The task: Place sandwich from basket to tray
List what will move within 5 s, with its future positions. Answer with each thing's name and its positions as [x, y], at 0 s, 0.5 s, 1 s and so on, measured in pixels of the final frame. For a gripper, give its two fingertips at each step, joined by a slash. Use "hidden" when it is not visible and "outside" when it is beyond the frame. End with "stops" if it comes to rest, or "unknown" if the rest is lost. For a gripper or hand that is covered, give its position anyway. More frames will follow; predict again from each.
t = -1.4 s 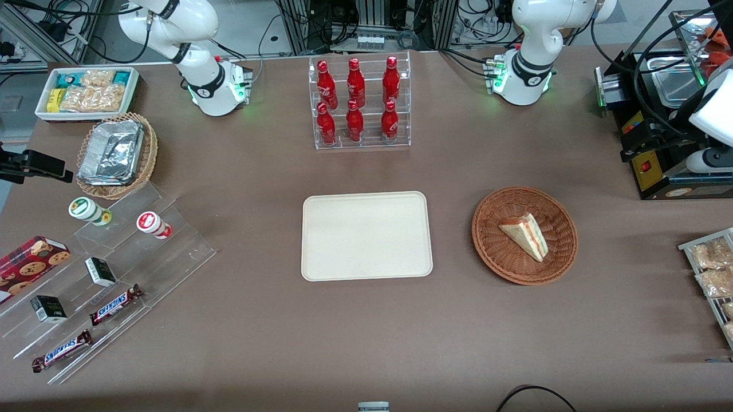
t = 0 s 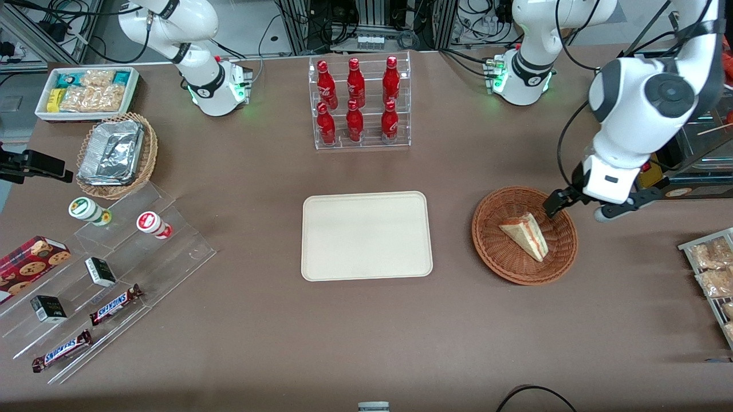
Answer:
triangular sandwich: [526, 236] [526, 236] [526, 236] [526, 236] [535, 235] [506, 231] [435, 231] [380, 234] [365, 236] stops
gripper: [550, 214]/[582, 201] [527, 225]/[552, 209] [516, 231]/[540, 215] [513, 233]/[535, 219] [528, 230]/[536, 225] [513, 217]/[519, 215] [420, 206]/[426, 205] [369, 216]/[374, 216] [362, 219]/[367, 219] [364, 224]/[369, 224] [364, 225]/[369, 226]

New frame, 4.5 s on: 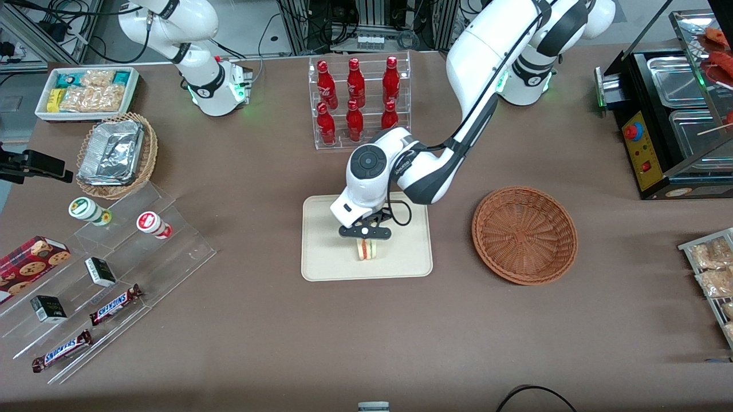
gripper: [364, 223]/[369, 224] [364, 225]/[369, 226] [356, 227]/[374, 228] [348, 238]/[382, 237] [396, 237]/[435, 227] [472, 217]/[515, 207] [536, 184]/[583, 177] [575, 148]/[622, 145] [610, 148]/[658, 145] [613, 162]/[663, 158] [611, 160]/[661, 159]

